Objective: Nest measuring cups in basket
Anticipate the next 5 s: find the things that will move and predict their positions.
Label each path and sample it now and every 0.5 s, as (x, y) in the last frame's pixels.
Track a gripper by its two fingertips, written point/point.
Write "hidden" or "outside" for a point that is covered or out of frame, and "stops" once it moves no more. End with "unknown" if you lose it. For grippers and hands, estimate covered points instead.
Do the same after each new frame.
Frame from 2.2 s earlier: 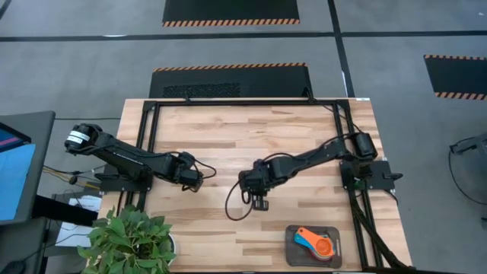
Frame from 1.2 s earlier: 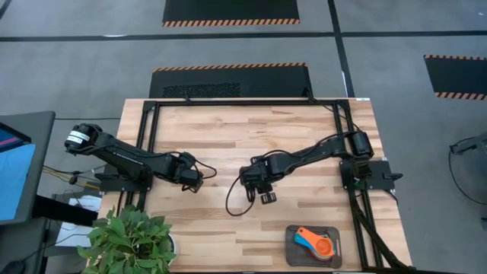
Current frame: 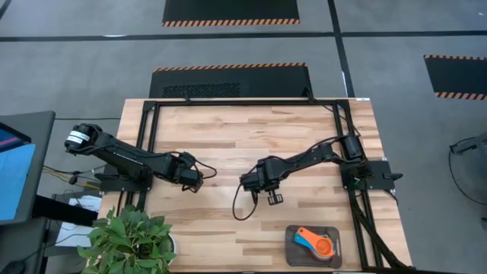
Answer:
robot's right gripper: (270, 186)/(270, 185) (275, 188)/(275, 186) (291, 199)/(291, 197) (324, 242)/(323, 239) (324, 256)/(324, 252) (325, 261)/(324, 254) (331, 254)/(333, 247) (342, 226)/(344, 225) (338, 221)/(339, 221) (341, 215)/(341, 215) (317, 212)/(317, 211)

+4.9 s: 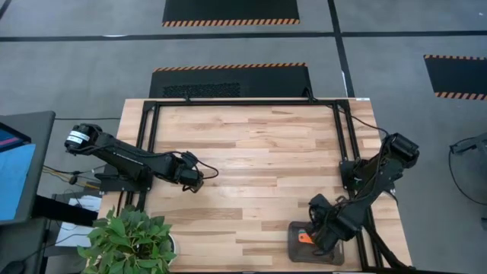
robot's left gripper: (189, 172)/(189, 172) (189, 172)/(189, 172) (189, 172)/(189, 172) (189, 172)/(189, 172) (189, 171)/(189, 171) (190, 170)/(190, 170) (191, 171)/(191, 171) (242, 184)/(242, 184) (290, 208)/(290, 208) (292, 218)/(292, 218) (291, 214)/(291, 214)
robot's right gripper: (321, 215)/(322, 214) (321, 206)/(322, 205) (320, 212)/(320, 211) (304, 226)/(304, 225) (309, 231)/(309, 230) (310, 255)/(310, 255) (305, 247)/(306, 247) (305, 249)/(305, 249) (305, 250)/(305, 249) (308, 244)/(309, 244) (302, 250)/(302, 249)

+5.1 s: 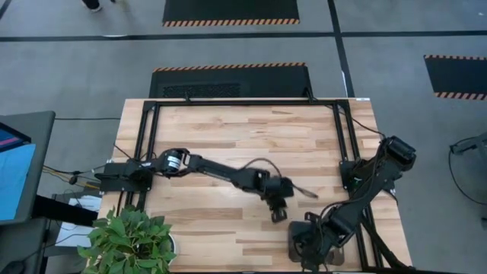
robot's left gripper: (287, 208)/(287, 208) (247, 173)/(247, 173) (211, 146)/(211, 146) (205, 176)/(205, 176) (205, 171)/(205, 171) (207, 165)/(207, 165) (203, 161)/(203, 161) (196, 153)/(196, 153) (196, 158)/(196, 158) (195, 159)/(195, 159) (192, 158)/(192, 158)
robot's right gripper: (300, 249)/(300, 249) (305, 236)/(306, 234) (307, 219)/(306, 216) (315, 205)/(313, 202) (318, 194)/(315, 192) (317, 185)/(315, 183) (314, 181)/(312, 179) (310, 178)/(309, 176) (309, 174)/(308, 172) stops

